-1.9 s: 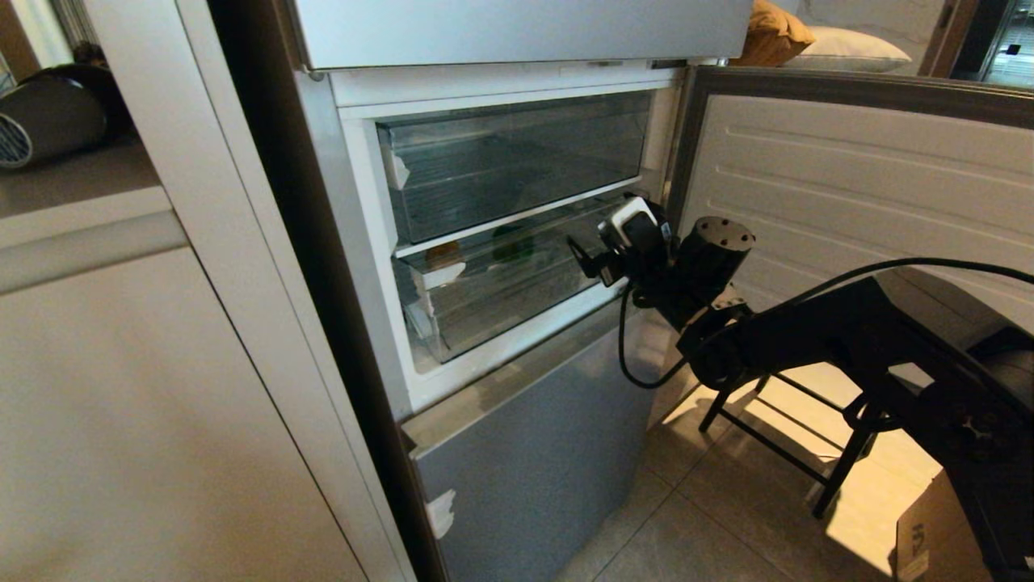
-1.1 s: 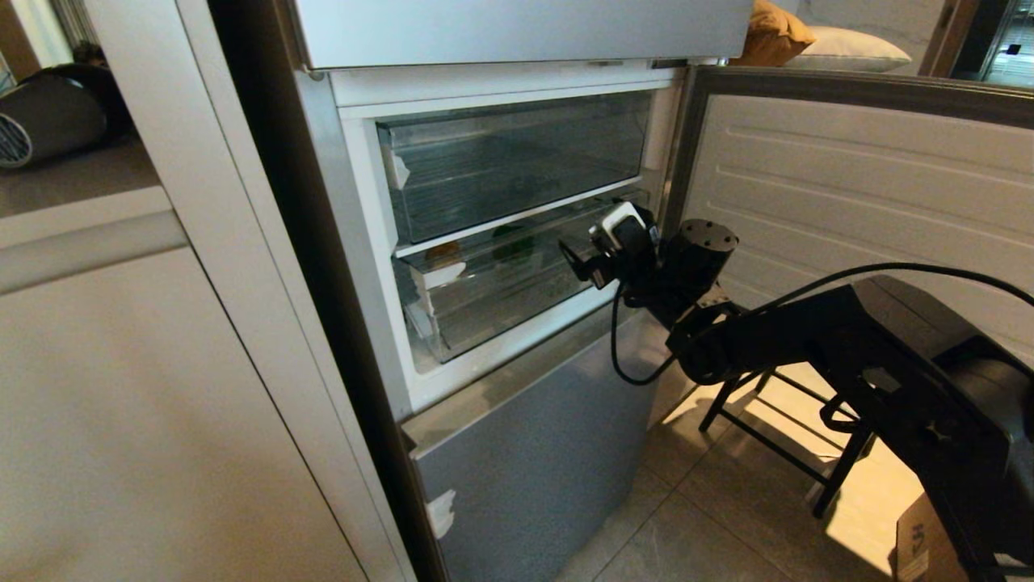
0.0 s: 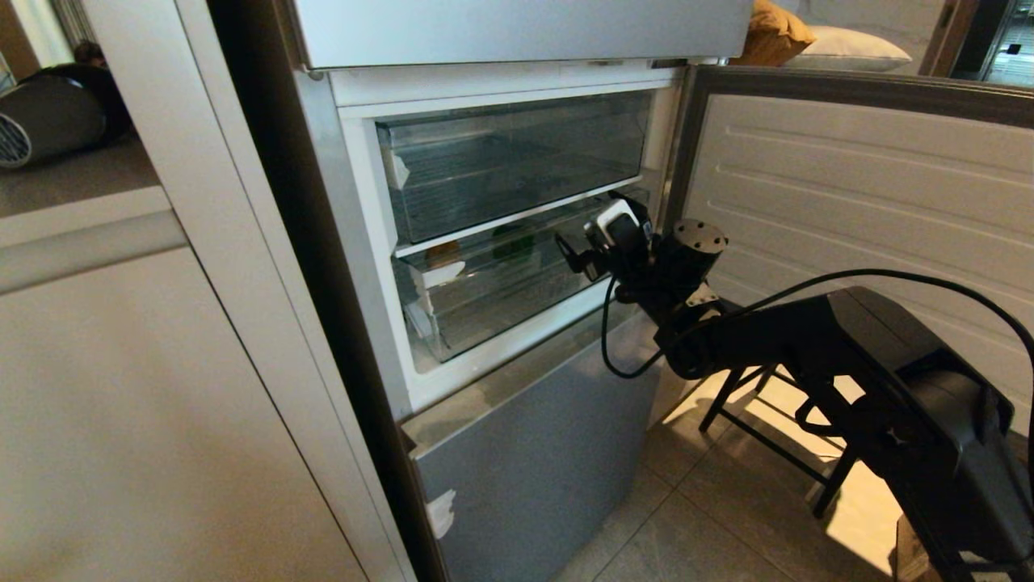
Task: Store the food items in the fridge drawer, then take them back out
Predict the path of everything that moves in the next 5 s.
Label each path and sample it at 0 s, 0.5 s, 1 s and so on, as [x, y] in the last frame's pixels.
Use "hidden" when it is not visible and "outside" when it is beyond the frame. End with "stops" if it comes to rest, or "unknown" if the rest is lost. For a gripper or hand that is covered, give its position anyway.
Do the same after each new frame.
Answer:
clear plastic fridge drawer: [517, 272] [519, 272] [525, 276] [531, 281] [541, 289] [550, 297] [553, 299] [553, 299] [553, 299] [553, 316] [553, 332]
green bell pepper: [514, 241] [515, 241] [528, 248] [542, 256] [556, 264] [568, 271] [570, 273] [570, 273] [570, 273] [570, 289] [569, 305]
potato: [444, 255] [446, 255] [456, 264] [467, 273] [482, 282] [492, 289] [496, 293] [496, 293] [496, 293] [497, 309] [498, 326]
robot's right gripper: [597, 213] [600, 210] [608, 221] [626, 226] [647, 239] [678, 265] [711, 318] [755, 254] [795, 174] [864, 193] [1009, 232]

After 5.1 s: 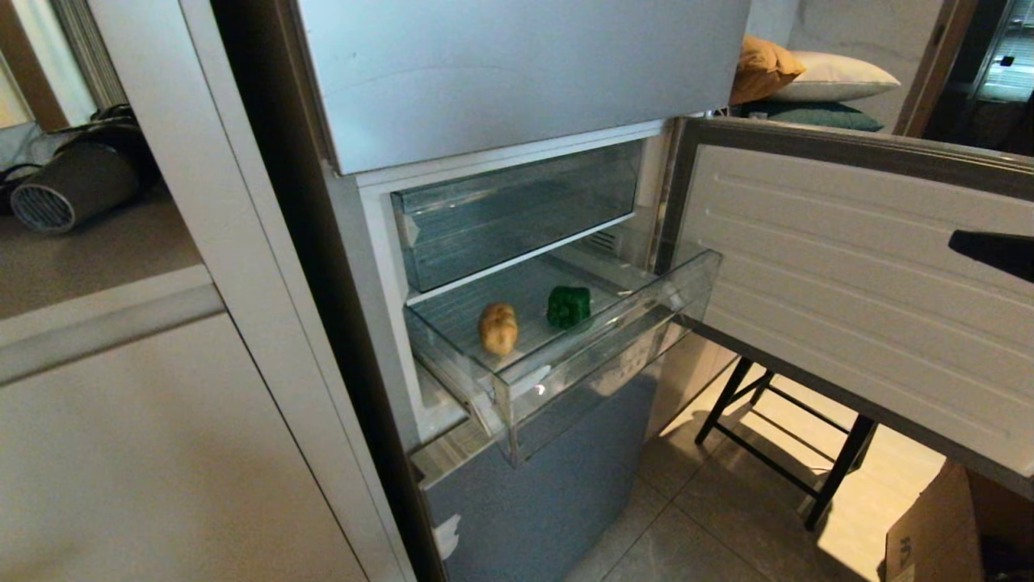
clear plastic fridge drawer: [553, 335] [553, 365] [553, 383] [553, 388] [553, 388] [553, 388] [555, 392] [562, 401] stops
green bell pepper: [569, 307] [566, 337] [565, 354] [565, 359] [565, 359] [565, 359] [570, 362] [582, 369] stops
potato: [498, 328] [500, 359] [502, 376] [502, 382] [502, 382] [502, 382] [506, 385] [517, 393] stops
robot's right gripper: [1017, 239] [1025, 259] [997, 291] [857, 330] [717, 334] [662, 343] [633, 337] [638, 354] [665, 359] [648, 353] [661, 379]

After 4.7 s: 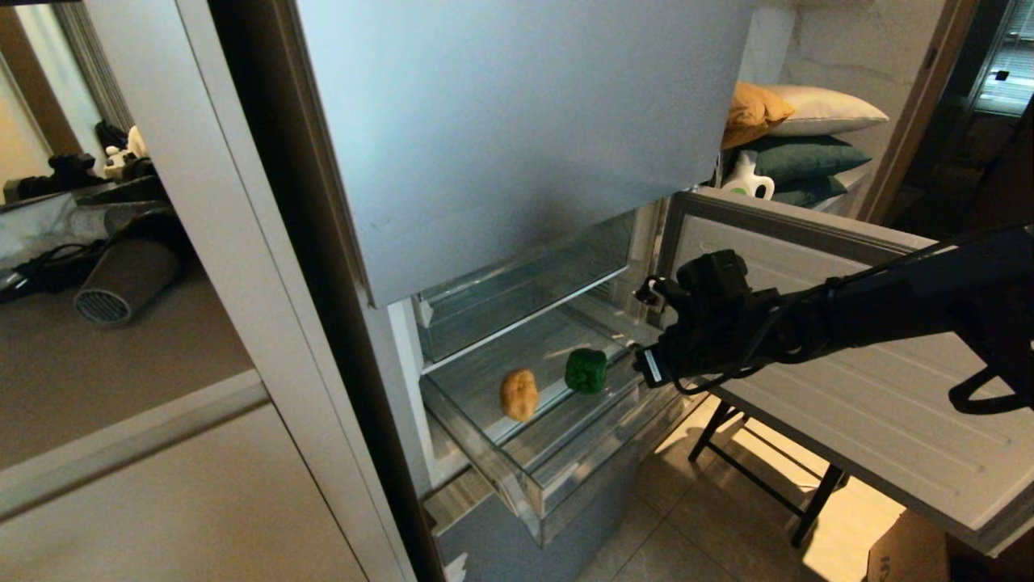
robot's right gripper: [648, 359] [672, 387] [661, 350] [685, 345] [867, 380] outside stops

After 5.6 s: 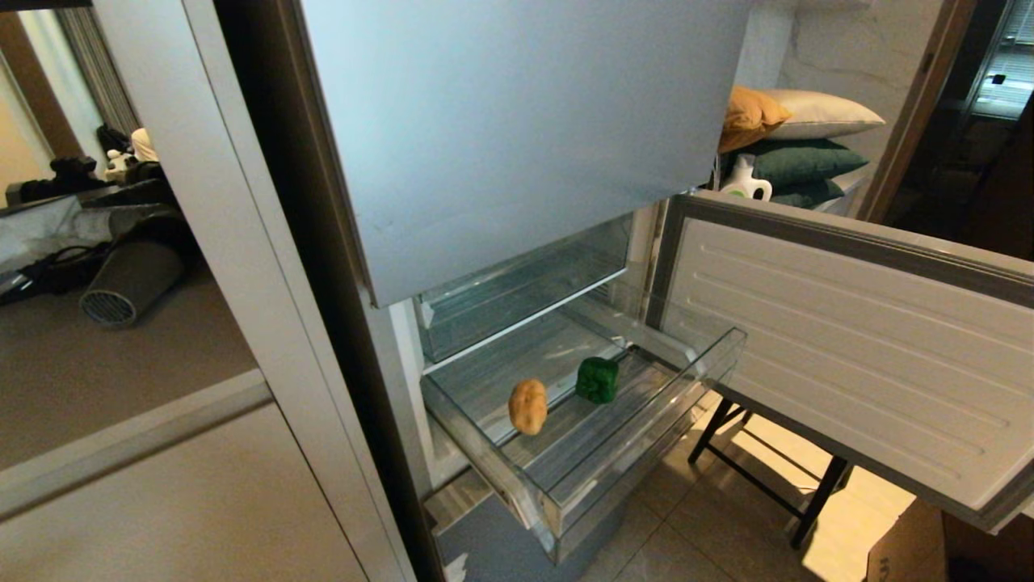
potato: [528, 406] [528, 409] [528, 420] stops
robot's right gripper: outside outside outside outside outside outside [1020, 479] [776, 435] [719, 404] [741, 406] [757, 403]

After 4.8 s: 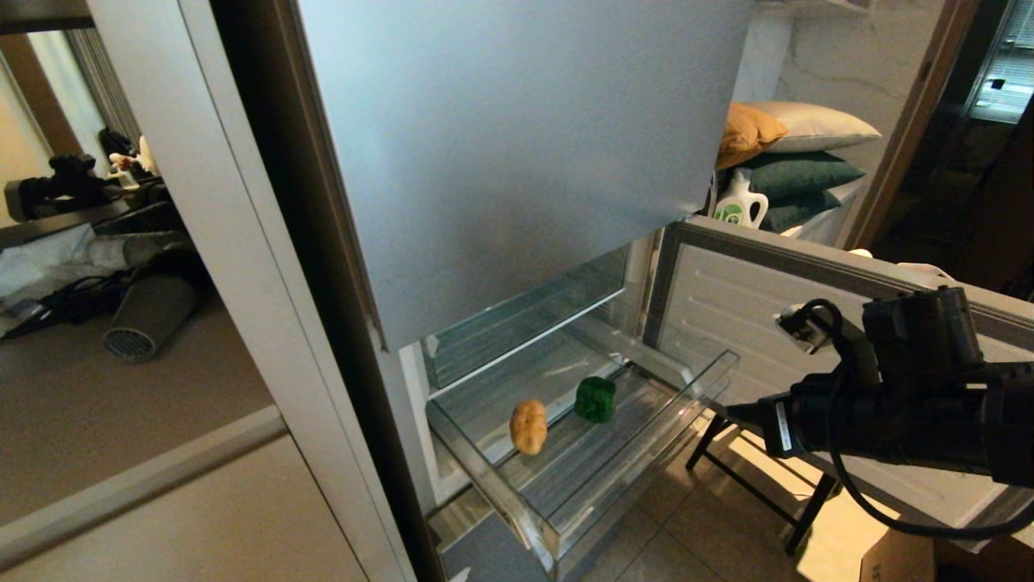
clear plastic fridge drawer: [574, 432] [574, 432] [608, 437] [676, 448] [742, 465] stops
green bell pepper: [596, 399] [596, 399] [627, 404] [689, 415] [754, 433] stops
potato: [528, 427] [528, 427] [558, 428] [617, 431] [675, 443] stops
robot's right gripper: [752, 408] [763, 408] [770, 413] [781, 421] [832, 420] [817, 403] [808, 407] [794, 409] [780, 412] [777, 418] [770, 421]

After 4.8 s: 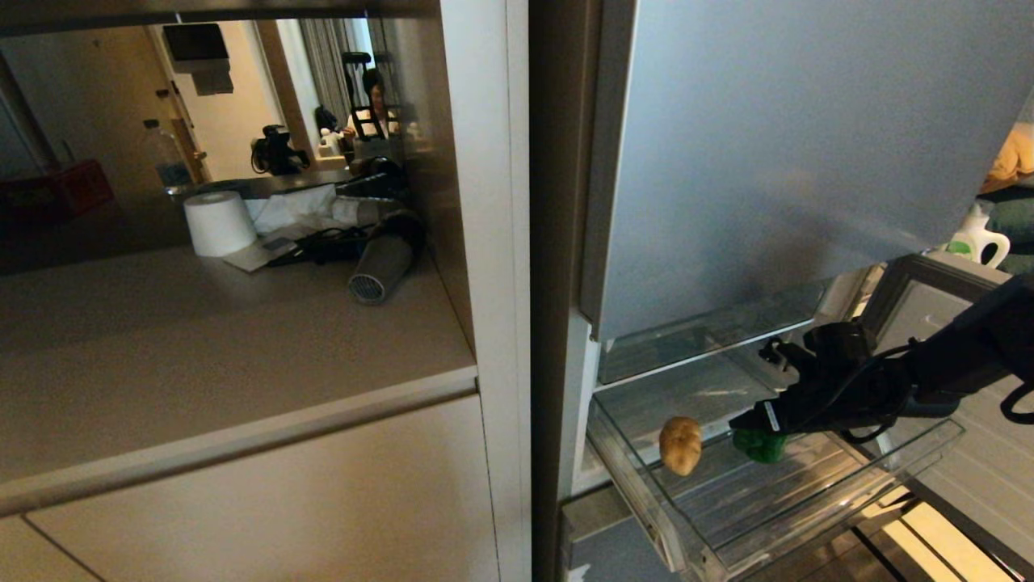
clear plastic fridge drawer: [748, 467] [748, 467] [748, 467] [748, 467] [748, 467] [748, 467] [748, 467] [778, 476] [829, 492] [880, 507] [937, 532]
green bell pepper: [759, 435] [759, 435] [760, 432] [762, 423] [773, 407] [780, 409] [814, 432] [852, 466] [883, 501] [914, 536] [923, 554]
potato: [680, 445] [680, 445] [680, 445] [680, 445] [680, 445] [680, 445] [680, 445] [713, 456] [768, 475] [823, 495] [931, 541]
robot's right gripper: [771, 415] [767, 427] [766, 428] [768, 421] [782, 398] [788, 394] [811, 424] [891, 477] [933, 530] [939, 546] [939, 577]

